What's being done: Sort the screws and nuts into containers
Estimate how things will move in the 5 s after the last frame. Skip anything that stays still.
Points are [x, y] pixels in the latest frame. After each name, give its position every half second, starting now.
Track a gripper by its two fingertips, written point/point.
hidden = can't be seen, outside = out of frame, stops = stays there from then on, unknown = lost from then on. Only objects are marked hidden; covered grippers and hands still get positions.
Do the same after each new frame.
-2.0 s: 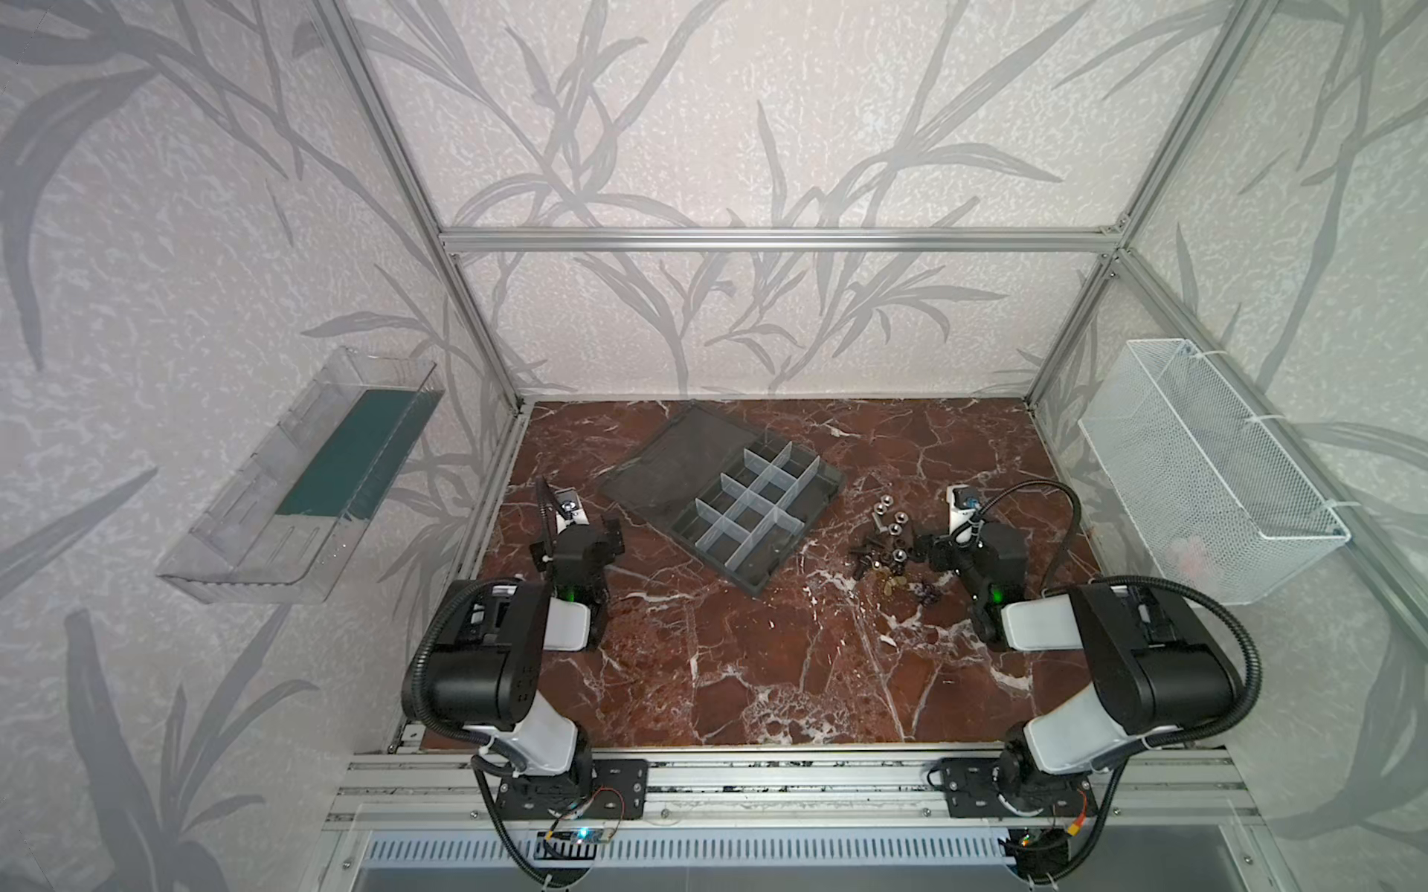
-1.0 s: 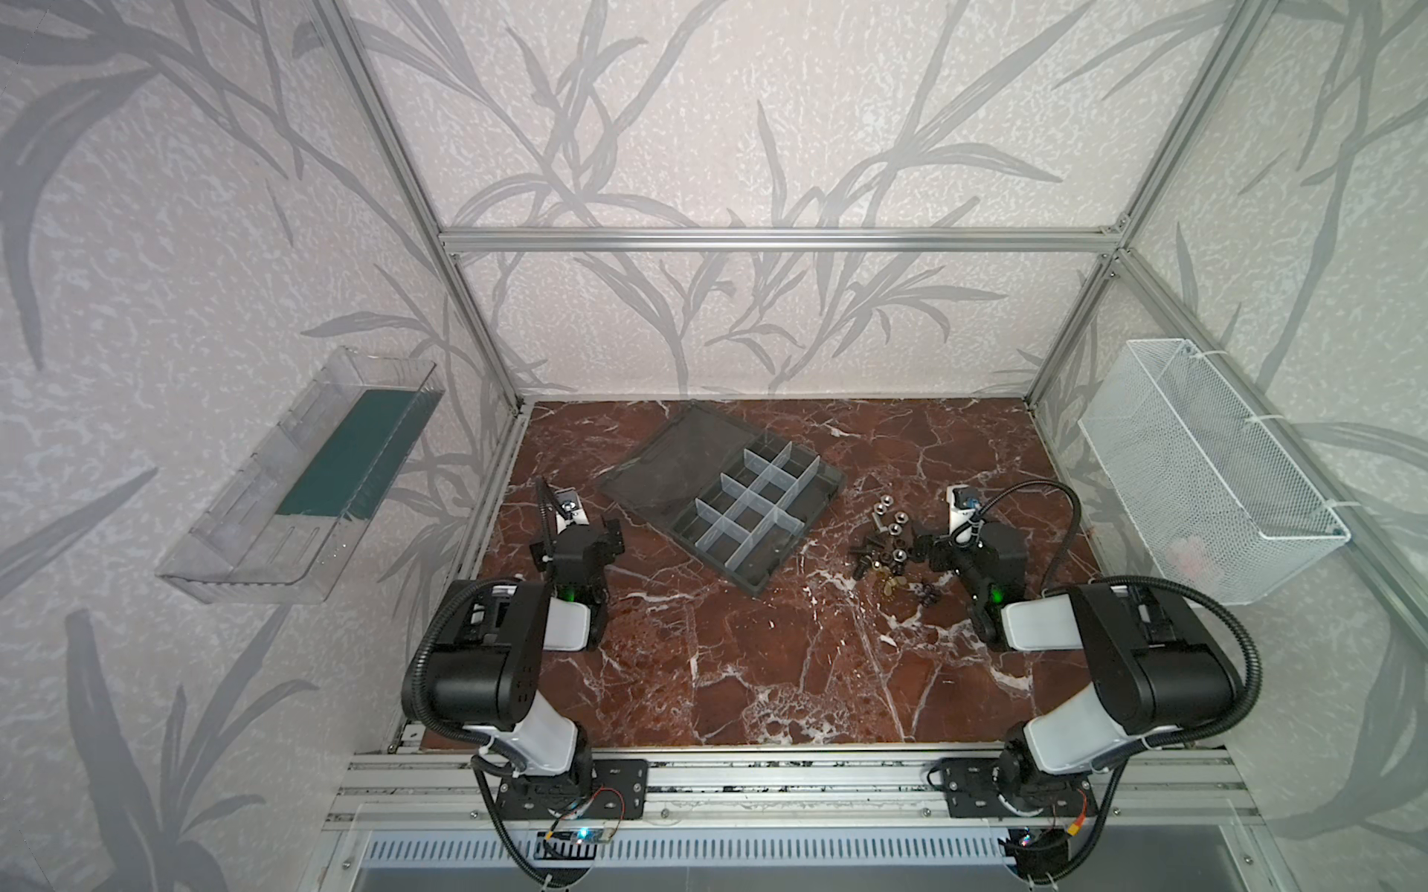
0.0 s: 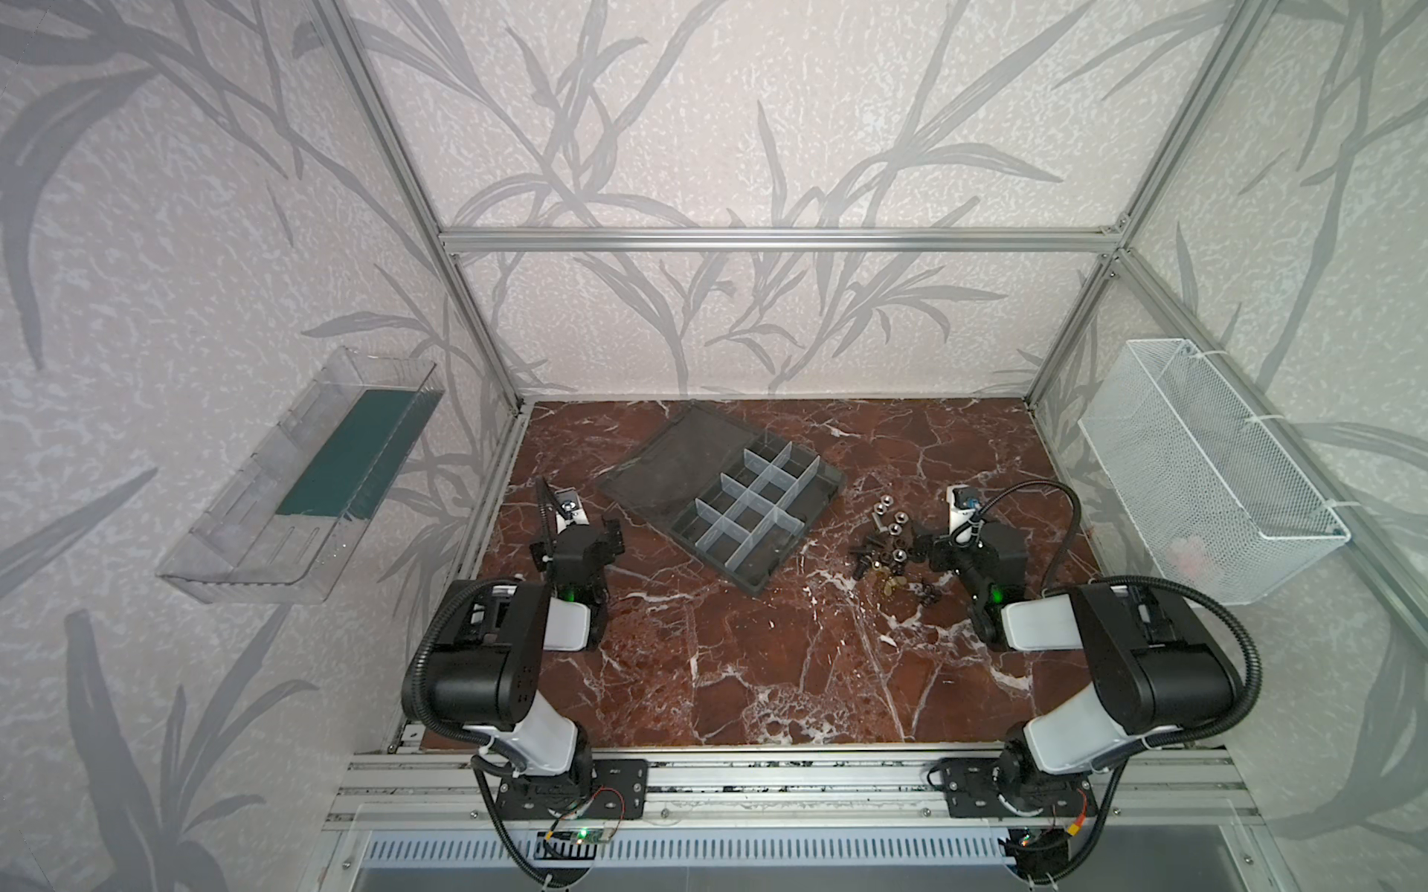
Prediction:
robot's left gripper: [546, 527]/[601, 514] [548, 490]/[608, 480] [585, 492]/[641, 478] [608, 494]/[661, 479] [613, 495]/[666, 482] [623, 501]/[674, 489] stops
robot's right gripper: [915, 521]/[966, 515] [924, 496]/[978, 492] [892, 531]/[945, 541] [874, 564]/[917, 579] [873, 580]/[905, 592] [875, 578]/[901, 586] [881, 582]/[904, 588] [888, 580]/[899, 583] [889, 582]/[897, 583] [878, 577]/[886, 577] [812, 510]/[818, 509]

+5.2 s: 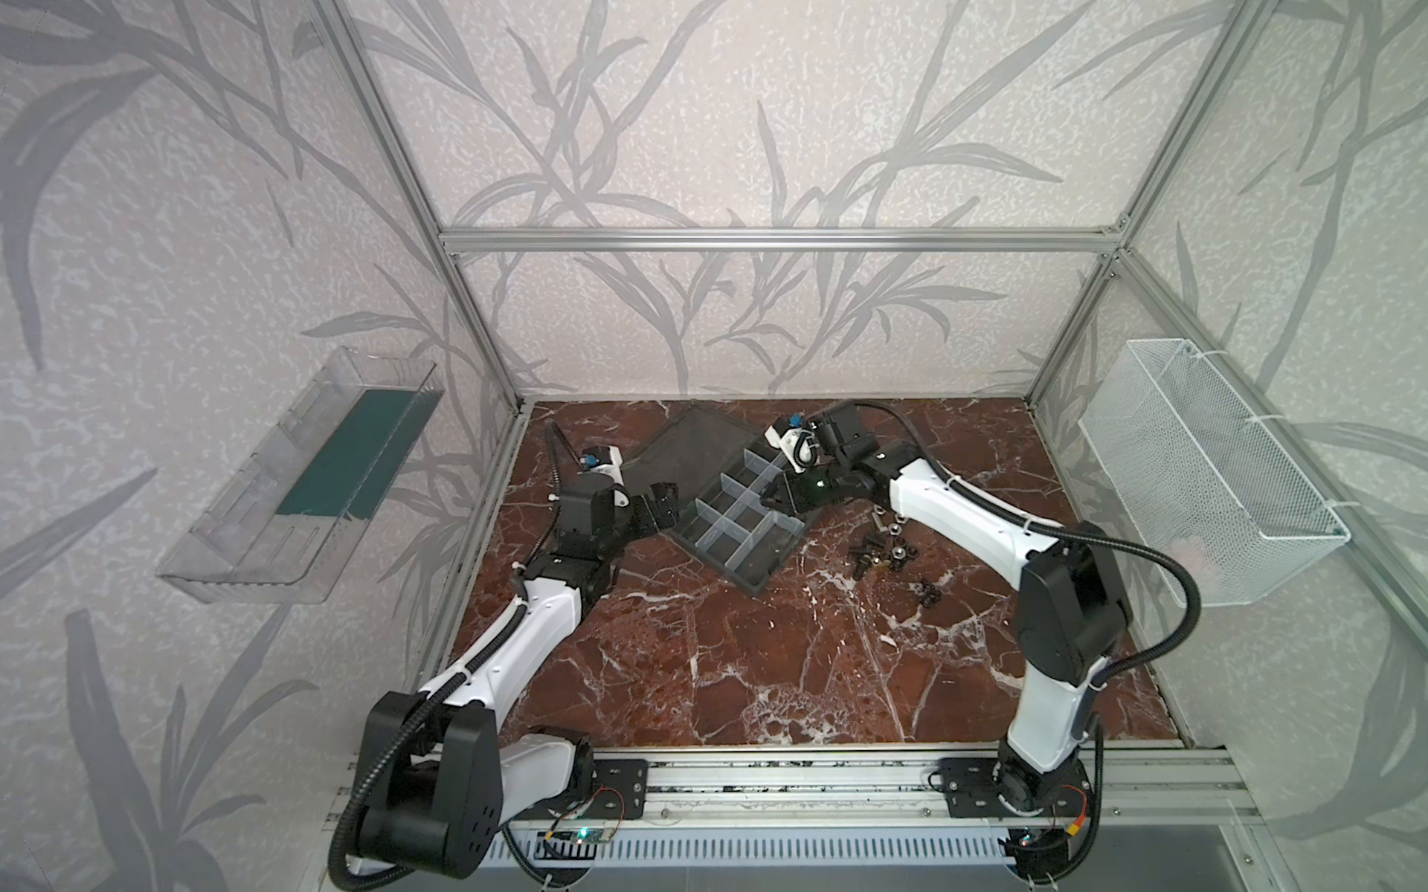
robot's left gripper: [626, 501]/[674, 487] [639, 509]/[678, 494] [645, 507]/[683, 494] [645, 508]/[683, 494] [645, 508]/[682, 494] [652, 508]/[687, 491] stops
robot's right gripper: [763, 501]/[769, 499] [715, 527]/[720, 524] [714, 530]/[719, 527] [713, 534]/[724, 529] [726, 526]/[742, 516] [844, 535]/[864, 526] [885, 568]/[906, 556] [876, 567]/[895, 554] [873, 566]/[886, 557] stops

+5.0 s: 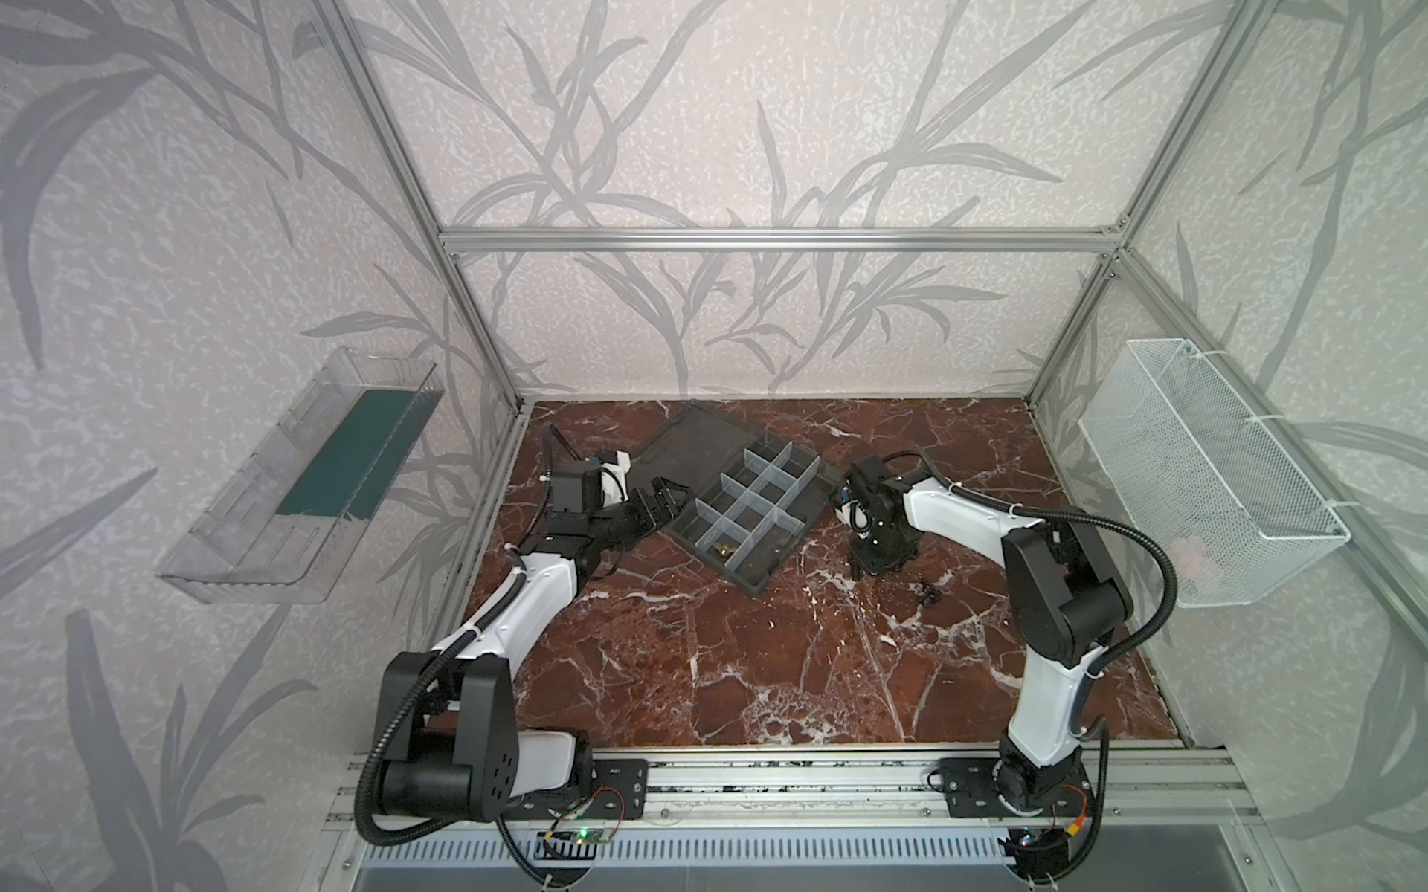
robot's right gripper: [868, 576]/[882, 567] [870, 575]/[880, 569] [873, 579]/[882, 574] [877, 574]/[892, 565] [866, 570]/[883, 560] [862, 573]/[876, 565] [862, 571]/[869, 567] [815, 514]/[822, 509] [730, 521]/[735, 516] [710, 540]/[716, 535] [711, 549]/[725, 536]

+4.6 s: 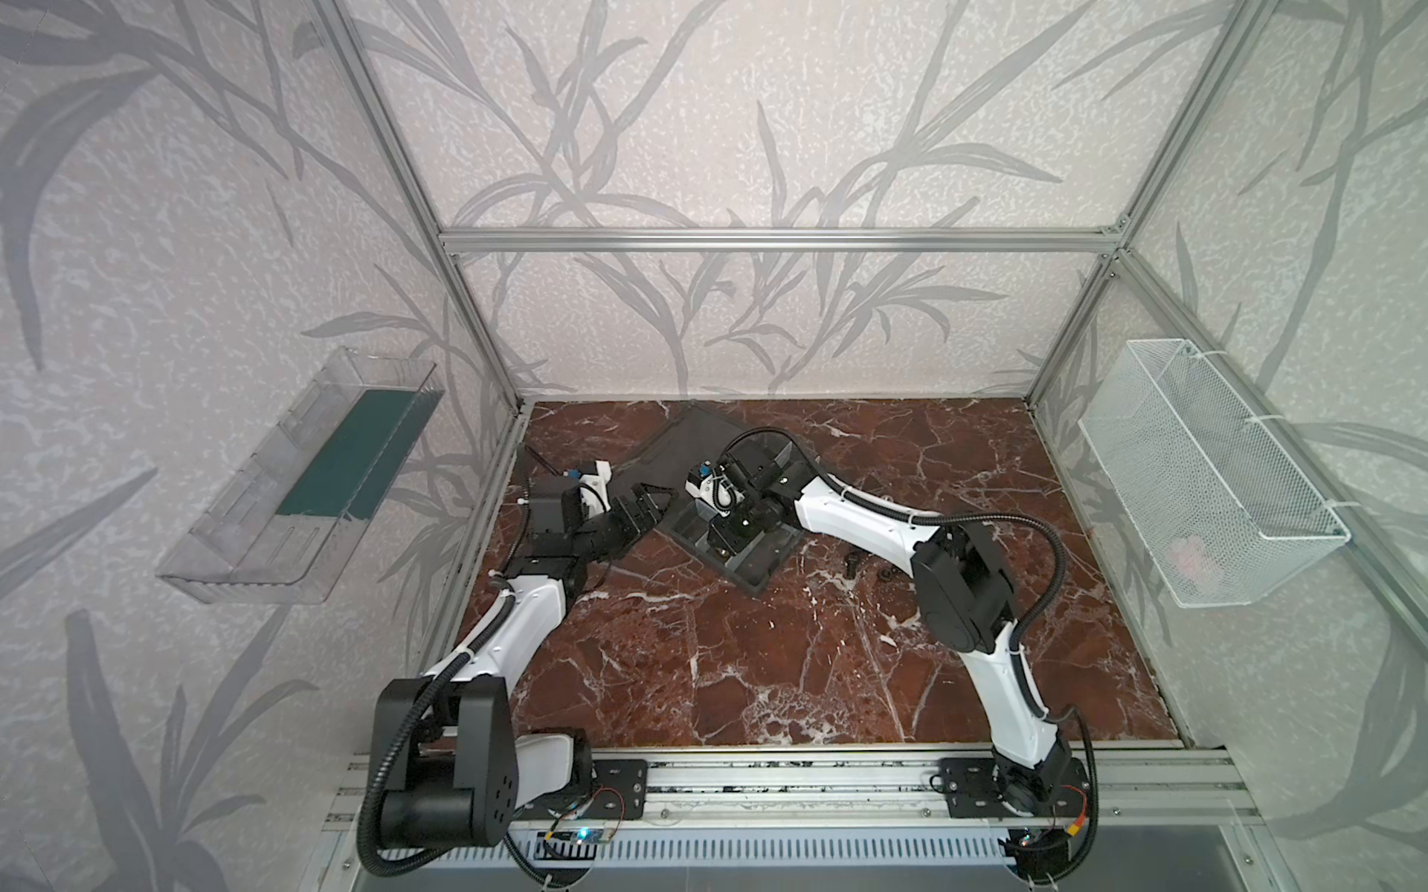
robot's right gripper: [711, 541]/[716, 536] [711, 550]/[727, 536] [804, 497]/[826, 487] [896, 588]/[927, 590] [911, 602]/[942, 609] [907, 603]/[938, 613] [908, 601]/[933, 609] [915, 600]/[925, 603] [911, 595]/[921, 598] [843, 505]/[852, 505] [758, 495]/[766, 493]

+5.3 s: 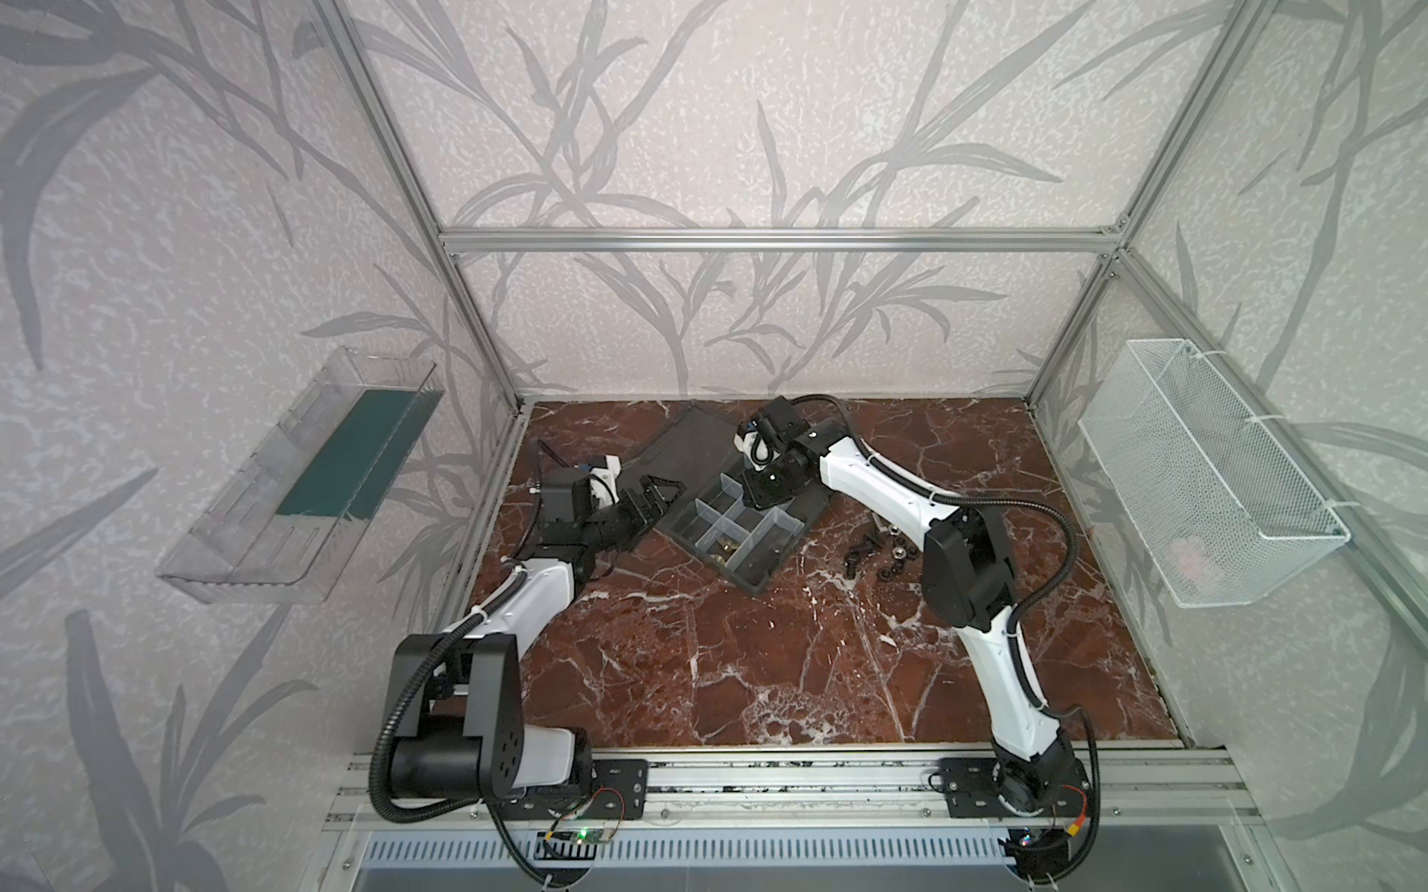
robot's right gripper: [746, 502]/[753, 499] [744, 513]/[756, 508] [751, 514]/[771, 505] [868, 526]/[893, 526] [915, 560]/[945, 561] [909, 578]/[937, 577] [912, 587]/[933, 586] [918, 590]/[930, 590] [913, 565]/[918, 565] [791, 484]/[793, 484] [751, 501]/[753, 500]

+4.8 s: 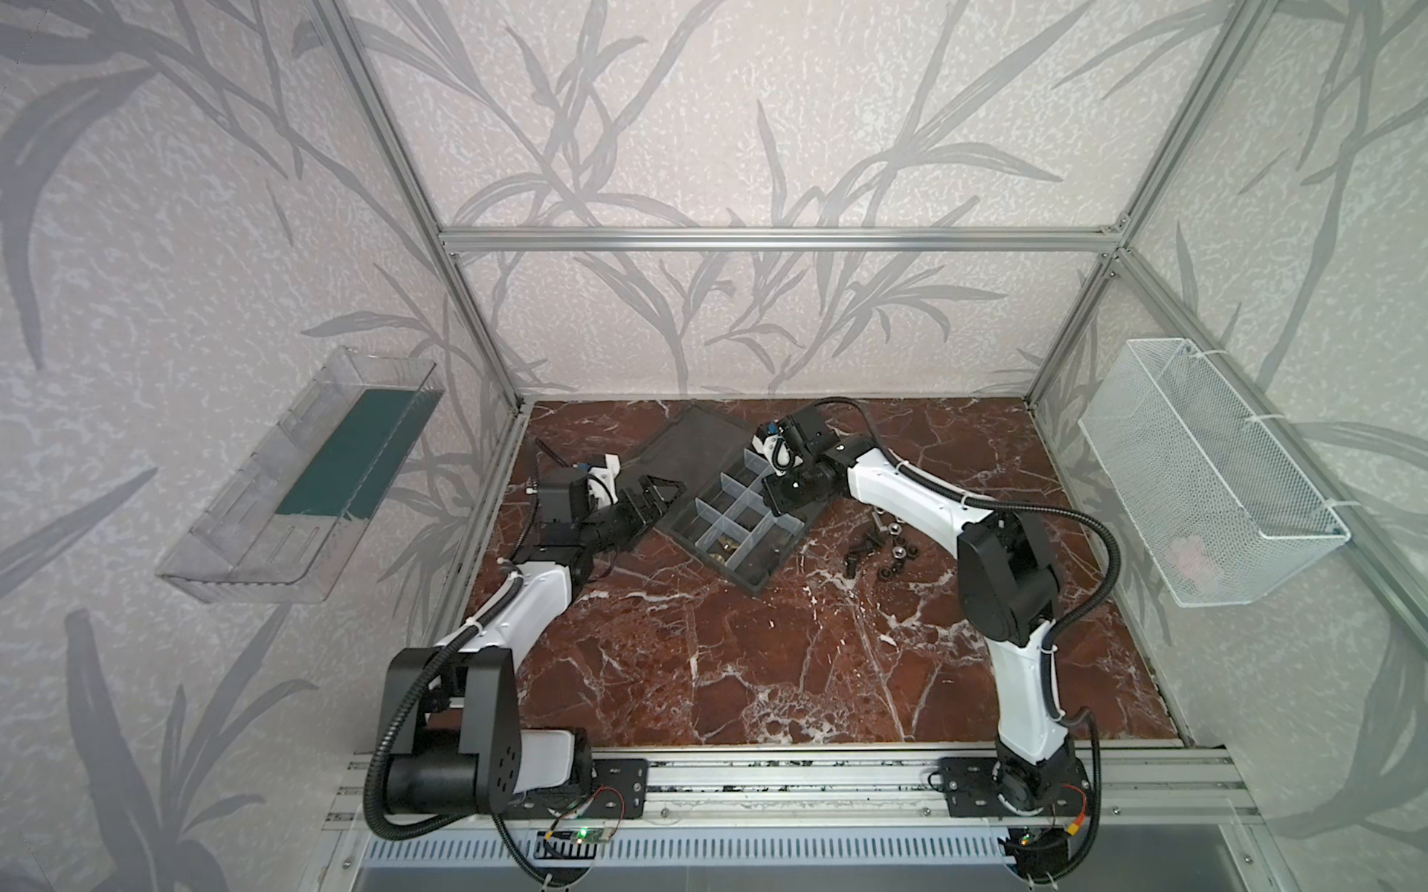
robot's right gripper: [765, 501]/[767, 500] [741, 501]/[744, 500] [738, 509]/[749, 505] [755, 512]/[773, 502] [856, 545]/[880, 540] [886, 567]/[912, 569] [884, 566]/[909, 569] [888, 564]/[912, 571] [890, 566]/[904, 570] [890, 565]/[900, 567] [886, 540]/[891, 541]

